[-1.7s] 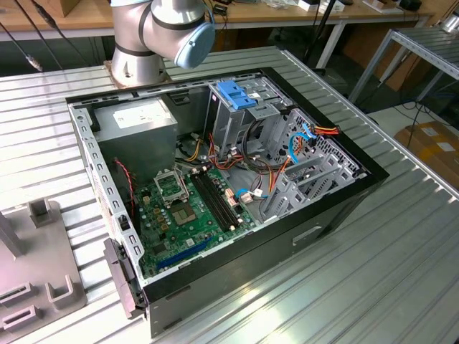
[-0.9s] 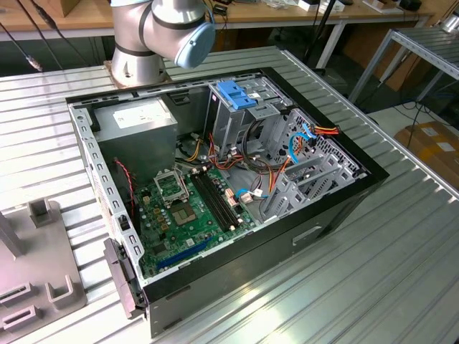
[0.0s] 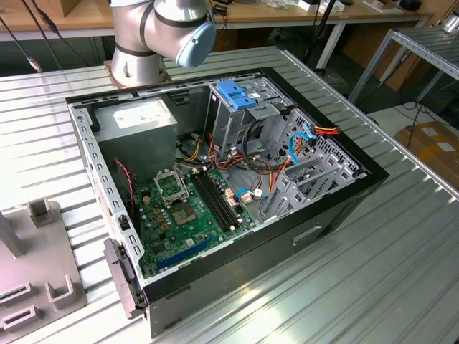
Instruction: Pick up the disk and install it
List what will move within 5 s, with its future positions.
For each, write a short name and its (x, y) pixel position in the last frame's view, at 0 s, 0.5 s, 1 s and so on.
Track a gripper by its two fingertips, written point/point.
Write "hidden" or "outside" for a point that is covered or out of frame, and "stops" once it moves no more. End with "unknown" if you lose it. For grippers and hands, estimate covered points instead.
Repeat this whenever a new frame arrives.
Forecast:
hard disk in blue caddy: hidden (0, 73) (0, 72) (0, 70) (15, 68) (33, 66) (49, 65) (62, 64) (70, 63) (74, 62) (83, 61)
gripper: outside outside outside outside outside outside (0, 31)/(4, 44) (27, 28)/(32, 41) (29, 28)/(34, 41) (33, 28)/(38, 41) (46, 27)/(51, 39)

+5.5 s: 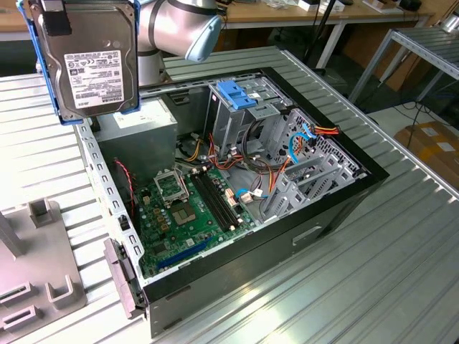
hard disk in blue caddy: (93, 60) (101, 59) (110, 58) (120, 57) (132, 55) (146, 54) (163, 52) (179, 51) (193, 49) (212, 47) (228, 44)
gripper: (57, 26)/(63, 38) (69, 25)/(75, 37) (79, 25)/(86, 36) (91, 24)/(98, 35) (105, 23)/(113, 34) (120, 22)/(128, 32) (137, 20)/(145, 31) (157, 19)/(166, 29) (173, 18)/(182, 28) (193, 17)/(203, 26) (210, 16)/(219, 24)

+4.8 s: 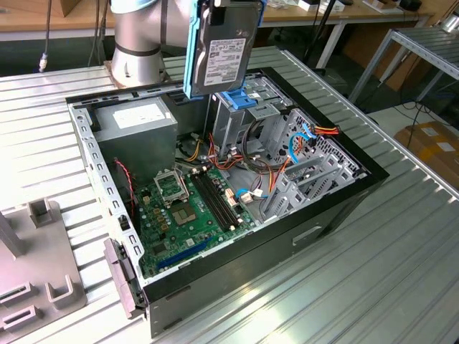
hard disk in blue caddy: (223, 45) (235, 43) (244, 41) (248, 40) (249, 38) (253, 37) (258, 37) (264, 36) (266, 35) stops
gripper: (202, 16)/(212, 25) (219, 15)/(229, 24) (230, 14)/(240, 22) (235, 12)/(245, 21) (234, 10)/(243, 20) (245, 10)/(255, 18) (254, 9)/(264, 18) (255, 9)/(264, 18) (256, 5)/(266, 14) stops

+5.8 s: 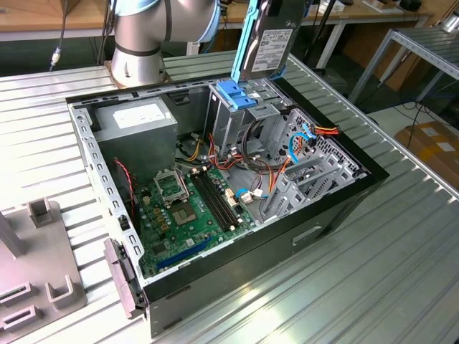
hard disk in blue caddy: (270, 34) (278, 40) (284, 45) (291, 52) (299, 59) (308, 67) (317, 75) (325, 81) (336, 90) (345, 99) (352, 105)
gripper: (260, 6)/(271, 14) (266, 10)/(277, 19) (274, 16)/(285, 25) (283, 23)/(294, 32) (290, 29)/(303, 39) (301, 37)/(314, 48) (310, 44)/(323, 55) (321, 51)/(335, 63) (330, 58)/(345, 71) (342, 67)/(357, 80) (350, 74)/(366, 87)

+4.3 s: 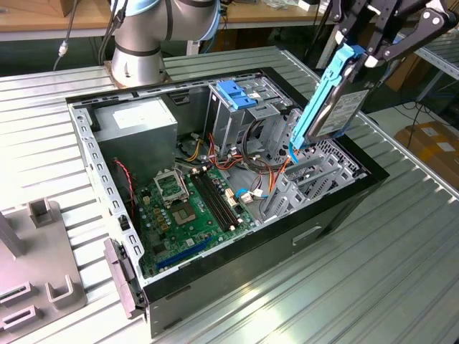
hard disk in blue caddy: (342, 96) (349, 102) (354, 107) (355, 108) (355, 109) (353, 113) (349, 118) (346, 121) (345, 123) (344, 124) (342, 126)
gripper: (338, 65)/(353, 77) (347, 71)/(362, 84) (352, 75)/(368, 89) (353, 76)/(369, 89) (354, 78)/(369, 92) (351, 84)/(366, 97) (346, 90)/(361, 103) (344, 92)/(359, 105) (343, 95)/(357, 109) (342, 95)/(357, 109) (340, 98)/(354, 112)

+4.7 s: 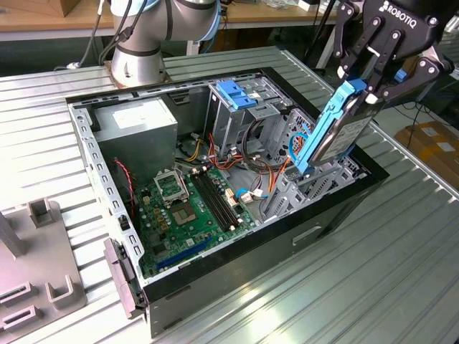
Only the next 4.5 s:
hard disk in blue caddy: (344, 124) (341, 128) (339, 130) (339, 130) (338, 131) (337, 133) (335, 135) stops
gripper: (341, 96)/(356, 110) (339, 99)/(354, 113) (337, 103)/(351, 116) (336, 104)/(350, 118) (335, 106)/(349, 119) (334, 106)/(348, 120) (333, 109)/(346, 122) stops

